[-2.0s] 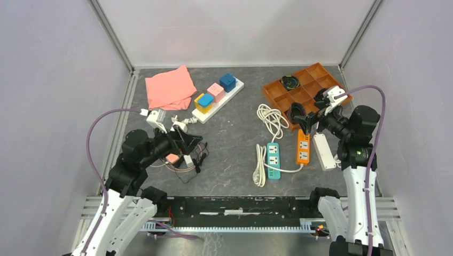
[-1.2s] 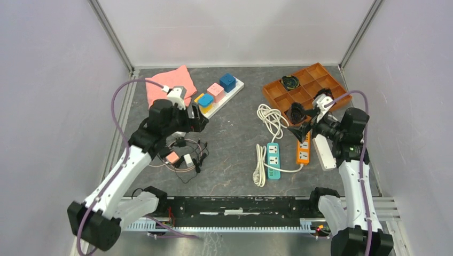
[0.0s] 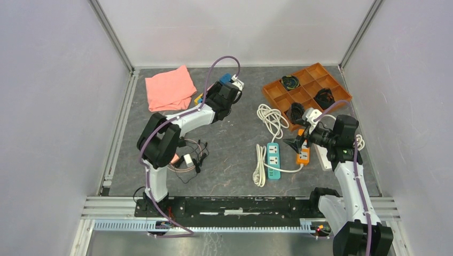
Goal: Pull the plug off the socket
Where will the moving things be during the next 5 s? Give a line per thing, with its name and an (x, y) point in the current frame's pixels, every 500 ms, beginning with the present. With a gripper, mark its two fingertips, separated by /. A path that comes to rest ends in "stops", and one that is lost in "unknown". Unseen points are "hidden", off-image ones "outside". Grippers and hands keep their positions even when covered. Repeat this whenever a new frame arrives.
white power strip with coloured sockets: (218, 100) (218, 100) (218, 100) (218, 101) (223, 106) (229, 115) (229, 120) stops
small light blue plug: hidden hidden hidden hidden hidden (216, 119) (217, 124) (218, 124) (222, 102) (199, 108) (173, 118)
yellow cube plug: (203, 104) (203, 104) hidden hidden (212, 112) (219, 123) (220, 128) stops
pink cube plug: hidden hidden (216, 92) (216, 93) (221, 98) (227, 106) (227, 111) stops
dark blue cube plug: (227, 82) (227, 82) (227, 82) (227, 82) (229, 85) (234, 94) (234, 97) stops
robot's left gripper: (204, 94)/(213, 102) (203, 96)/(209, 102) (201, 92)/(206, 96) (200, 95)/(203, 96) (209, 104)/(211, 105) (217, 115)/(219, 115) (217, 120)/(220, 121) (218, 121)/(221, 121) (222, 102)/(224, 102) (205, 109)/(208, 109) (170, 123)/(173, 123)
robot's right gripper: (283, 139)/(294, 122) (283, 139)/(294, 122) (283, 140)/(293, 123) (283, 140)/(293, 123) (272, 144)/(279, 127) (245, 131)/(246, 126) (224, 126)/(224, 126) (222, 127)/(222, 127) (221, 125)/(221, 125) (223, 125)/(223, 125) (245, 124)/(246, 121)

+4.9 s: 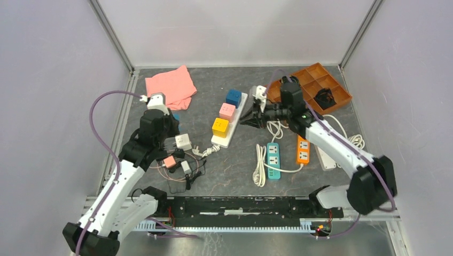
small light blue plug: (174, 117) (162, 132) (163, 134) (162, 134) (162, 134) hidden hidden hidden hidden hidden hidden
robot's left gripper: (175, 122)/(177, 121) (161, 129)/(163, 127) (161, 132)/(163, 130) (150, 131)/(162, 119) (159, 116)/(172, 107) (192, 119)/(208, 118) (198, 119)/(217, 122) (201, 120)/(219, 125) (202, 124)/(220, 130) (204, 123)/(221, 126) (213, 123)/(231, 127)
robot's right gripper: (240, 122)/(240, 120) (260, 134)/(261, 129) (262, 133)/(263, 128) (262, 133)/(264, 128) (265, 132)/(266, 127) (264, 135)/(266, 127) (264, 141)/(267, 124) stops

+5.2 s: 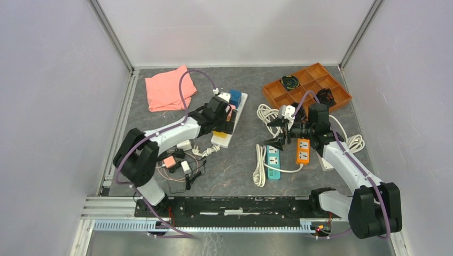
white power strip with coloured sockets: (229, 120) (230, 121) (232, 125) (240, 131) (243, 132) (244, 132) (242, 130) (243, 132) (245, 133) stops
yellow cube plug: (220, 127) (221, 128) (223, 129) (231, 139) (234, 141) (236, 143) (236, 144) (238, 129) (212, 124) (183, 121) (176, 127)
pink cube plug: (227, 112) (228, 113) (231, 115) (236, 122) (238, 124) (238, 125) (235, 126) hidden (242, 128) stops
dark blue cube plug: (234, 98) (234, 99) (236, 104) (240, 109) (242, 110) (241, 110) (236, 108) (234, 112) (240, 111) (246, 111) (246, 111)
robot's left gripper: (214, 124)/(231, 128) (216, 125)/(228, 128) (218, 123)/(230, 124) (224, 135)/(236, 134) (228, 137)/(239, 135) (230, 140)/(241, 138) (229, 142)/(240, 140) (230, 128)/(241, 126) (206, 120)/(219, 118) (171, 120)/(183, 115) (169, 125)/(180, 119)
robot's right gripper: (264, 142)/(267, 125) (264, 142)/(267, 126) (259, 136)/(267, 127) (251, 135)/(258, 136) (245, 142)/(252, 144) (244, 144)/(249, 145) (247, 144)/(249, 145) (250, 143)/(253, 144) (249, 142)/(256, 143) (252, 136)/(263, 135) (256, 134)/(265, 126)

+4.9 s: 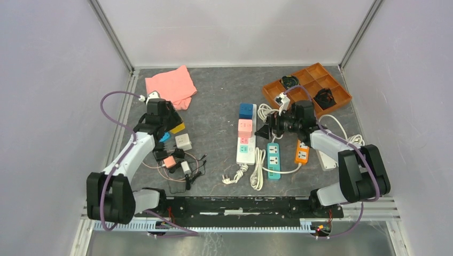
robot's left gripper: (169, 124)/(180, 118) (169, 129)/(179, 123) (168, 131)/(179, 124) (161, 126)/(176, 117) (159, 118)/(175, 108) (172, 115)/(187, 109) (199, 125)/(214, 123) (218, 126)/(236, 126) (230, 119)/(249, 120) (236, 124)/(255, 126) (237, 127)/(256, 130)

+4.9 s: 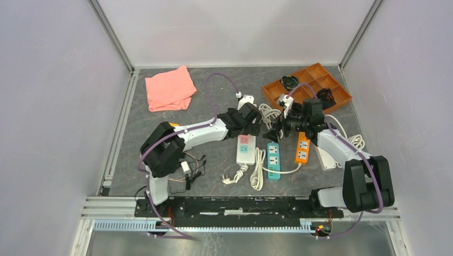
white power strip with coloured sockets: (246, 134) (246, 134) (246, 134) (245, 135) (242, 137) (244, 138) (246, 137) (249, 133) (250, 130) (251, 128) (251, 127)
robot's left gripper: (237, 127)/(256, 129) (237, 127)/(256, 130) (240, 128)/(253, 130) (239, 128)/(252, 130) (233, 129)/(246, 129) (234, 132)/(247, 131) (235, 131)/(247, 129) (237, 129)/(249, 126) stops
robot's right gripper: (263, 135)/(271, 123) (263, 136)/(271, 124) (263, 136)/(271, 124) (263, 136)/(270, 124) (258, 135)/(264, 128) (255, 137)/(260, 136) (253, 139)/(258, 138) (251, 141)/(256, 141) (249, 142)/(254, 142) (252, 142)/(253, 142) (253, 140)/(255, 141)

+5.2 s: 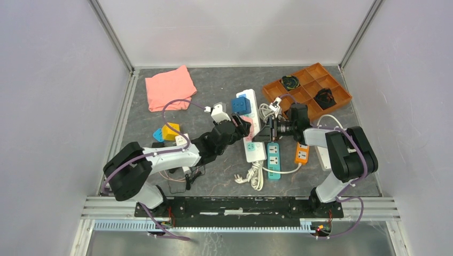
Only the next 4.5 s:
white power strip with coloured sockets: (251, 126) (248, 124) (244, 124) (240, 124) (243, 124) (251, 124) stops
pink cube plug: (244, 124) (242, 126) (239, 128) (236, 129) (239, 126) (248, 116) (233, 108) (201, 114) (189, 121) (187, 124)
dark blue cube plug: (241, 105) (236, 106) (232, 107) (227, 109) (230, 108) (238, 105) stops
robot's left gripper: (239, 126)/(250, 122) (235, 128)/(246, 124) (231, 129)/(243, 126) (228, 131)/(239, 128) (227, 133)/(238, 129) (244, 118)/(255, 111) (232, 115)/(244, 112) (184, 121)/(195, 115) (182, 126)/(192, 119) (182, 128)/(192, 121)

